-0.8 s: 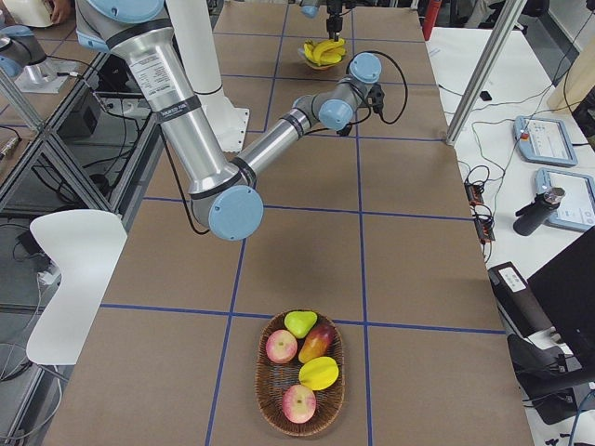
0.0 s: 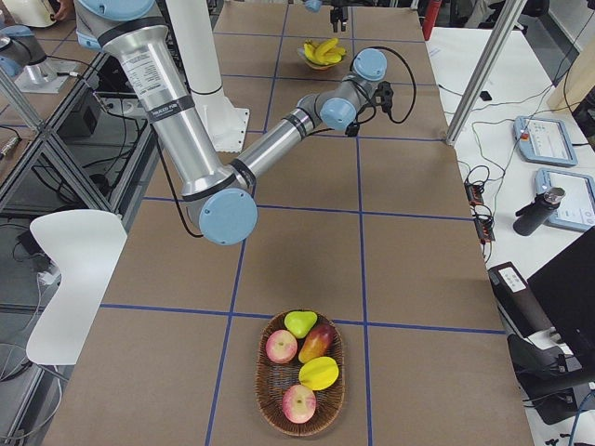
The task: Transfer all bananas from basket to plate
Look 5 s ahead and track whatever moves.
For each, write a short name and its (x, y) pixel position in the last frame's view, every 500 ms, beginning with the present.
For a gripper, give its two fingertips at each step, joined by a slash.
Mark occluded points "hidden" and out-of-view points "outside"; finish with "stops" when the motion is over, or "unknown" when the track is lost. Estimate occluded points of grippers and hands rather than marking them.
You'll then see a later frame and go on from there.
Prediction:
robot's left gripper: (336, 31)/(343, 30) (351, 15)/(356, 15) (361, 6)/(361, 13) (363, 1)/(361, 9) outside/(353, 6) outside/(348, 6) stops
robot's right gripper: (347, 109)/(350, 134) (370, 133)/(369, 158) (377, 170)/(376, 196) (373, 211)/(374, 238) (365, 241)/(368, 270) (358, 250)/(360, 280) stops

